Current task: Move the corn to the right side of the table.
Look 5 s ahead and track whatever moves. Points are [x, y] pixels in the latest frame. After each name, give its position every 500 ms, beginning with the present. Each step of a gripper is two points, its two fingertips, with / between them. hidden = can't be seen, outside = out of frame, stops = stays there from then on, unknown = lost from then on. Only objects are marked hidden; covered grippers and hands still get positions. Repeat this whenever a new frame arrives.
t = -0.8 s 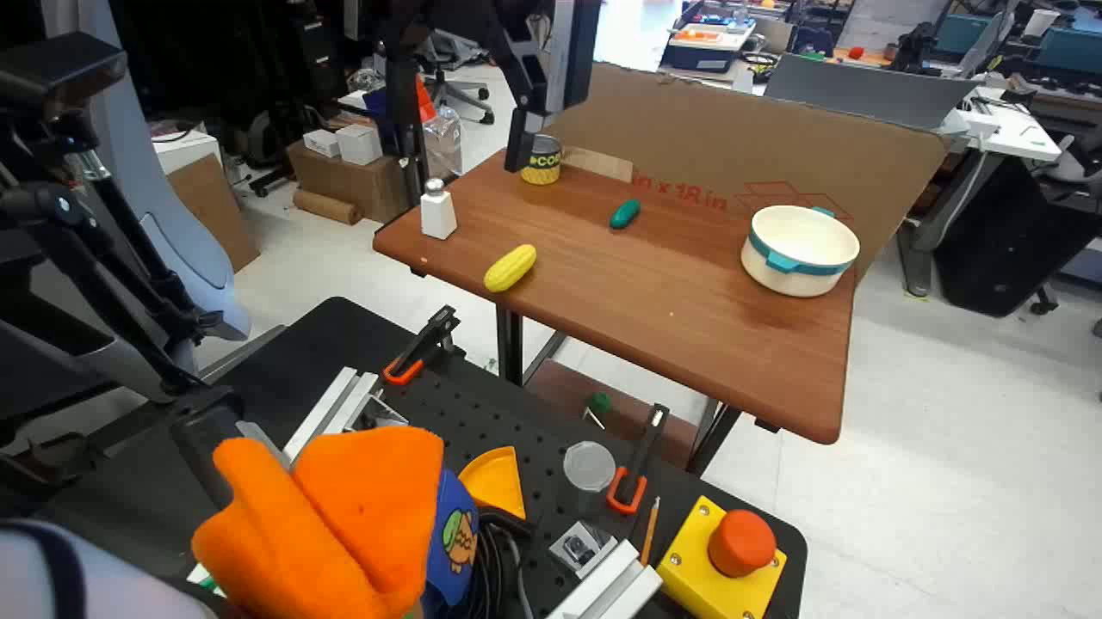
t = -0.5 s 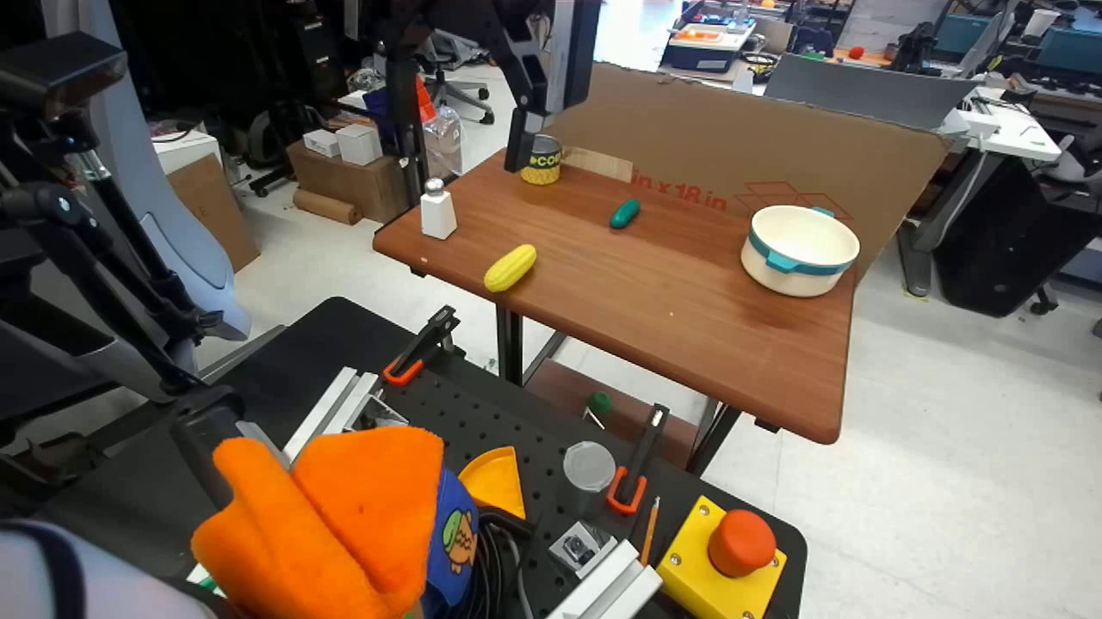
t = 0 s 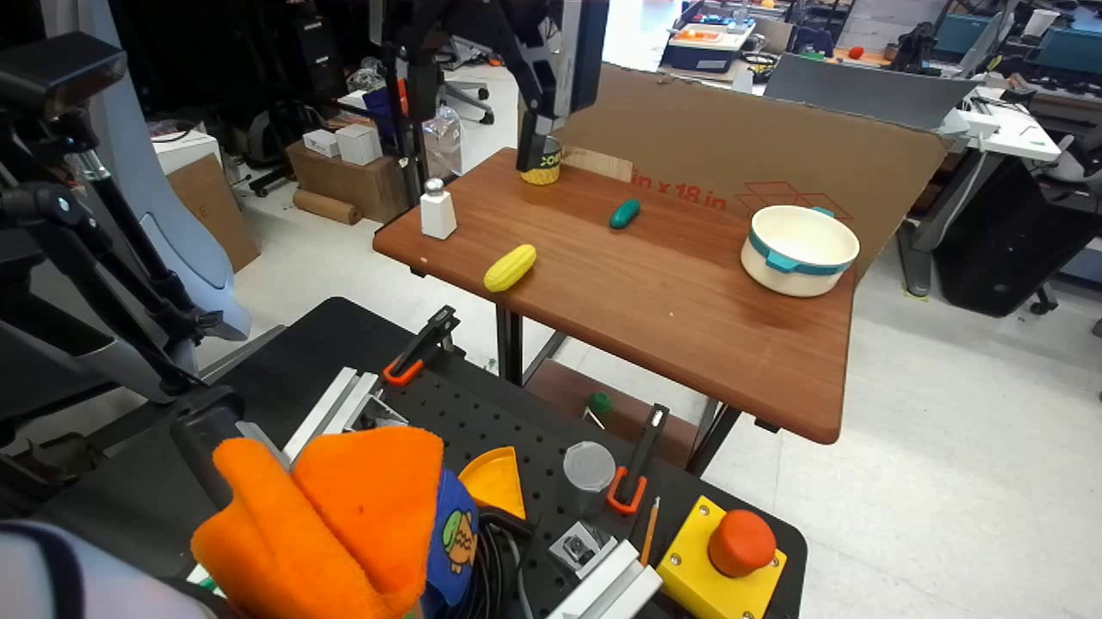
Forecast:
yellow toy corn cob: [510, 268] [510, 268] [510, 268] [510, 268] [510, 268] [540, 263] [590, 255] [643, 261] [699, 284] [755, 306] [786, 318]
gripper: [529, 165]/[430, 122] [551, 189]/[479, 155] [569, 238]/[512, 214] [559, 269]/[509, 251] [545, 274]/[498, 259] [533, 267]/[510, 260] [574, 250]/[549, 245] [710, 286]/[675, 284] [781, 313]/[742, 312] [801, 311]/[764, 311] [812, 308]/[765, 314]

